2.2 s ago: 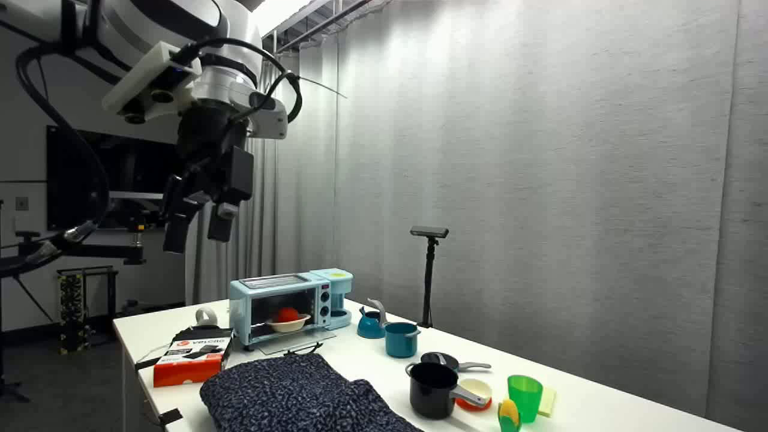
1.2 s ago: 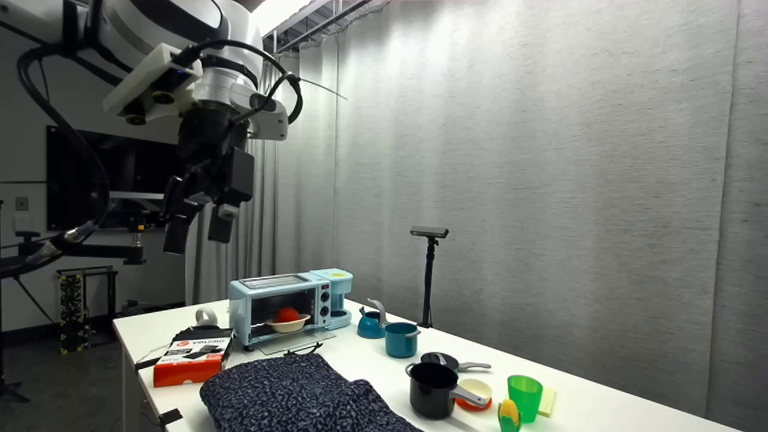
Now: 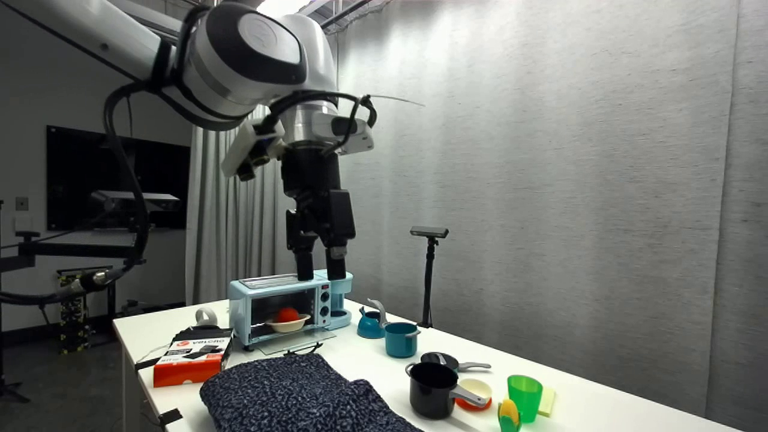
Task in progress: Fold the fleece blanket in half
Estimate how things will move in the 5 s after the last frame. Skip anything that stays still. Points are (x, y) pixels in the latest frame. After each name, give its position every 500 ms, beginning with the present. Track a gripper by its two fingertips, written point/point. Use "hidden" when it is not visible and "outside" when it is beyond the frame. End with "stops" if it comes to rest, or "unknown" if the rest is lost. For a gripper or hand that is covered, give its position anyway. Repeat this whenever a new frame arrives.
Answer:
gripper: (336, 281)/(307, 281) (348, 303)/(319, 298) (376, 290)/(351, 285) (422, 348)/(405, 332) (430, 380)/(413, 359) (431, 379)/(414, 358) (439, 405)/(421, 380) outside outside outside outside

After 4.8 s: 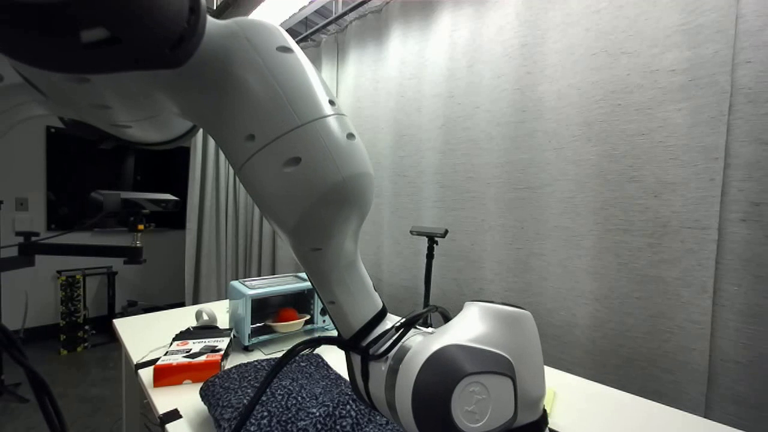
dark blue knitted blanket: (322, 425) (322, 425) (322, 425) (326, 423) (334, 420) (340, 412) (328, 401) (321, 397) (316, 395) stops
gripper: outside outside outside outside outside (395, 402)/(395, 402) (327, 367)/(327, 367) (298, 343)/(298, 343) (283, 335)/(283, 335) (269, 348)/(269, 348) (255, 354)/(255, 354)

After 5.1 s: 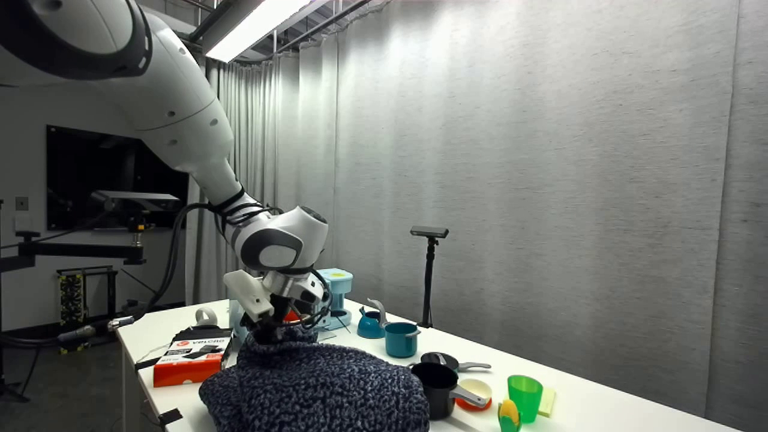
gripper: (253, 354)/(253, 354) (244, 359)/(244, 359) (246, 370)/(241, 365) (257, 365)/(240, 348) (265, 360)/(248, 339) (303, 324)/(285, 305) (340, 328)/(321, 314) (349, 366)/(333, 344) (345, 376)/(336, 362) (324, 365)/(324, 365) (305, 350)/(304, 349)

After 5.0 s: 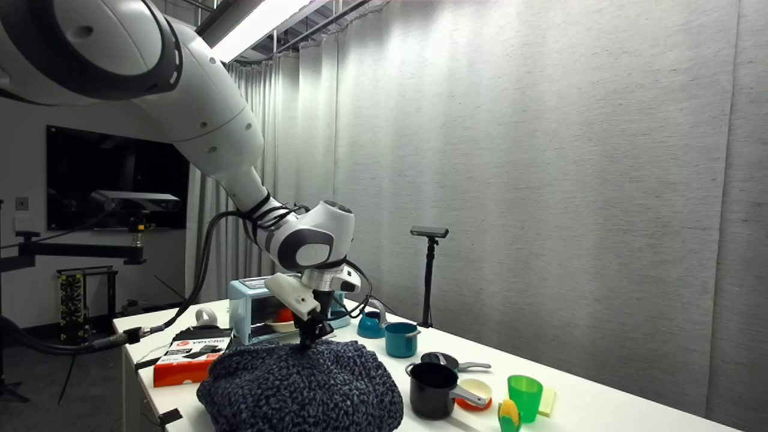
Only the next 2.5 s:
gripper: (305, 350)/(304, 349) (284, 343)/(283, 342) (269, 347)/(269, 346) (278, 356)/(265, 348) (308, 328)/(279, 317) (346, 306)/(315, 303)

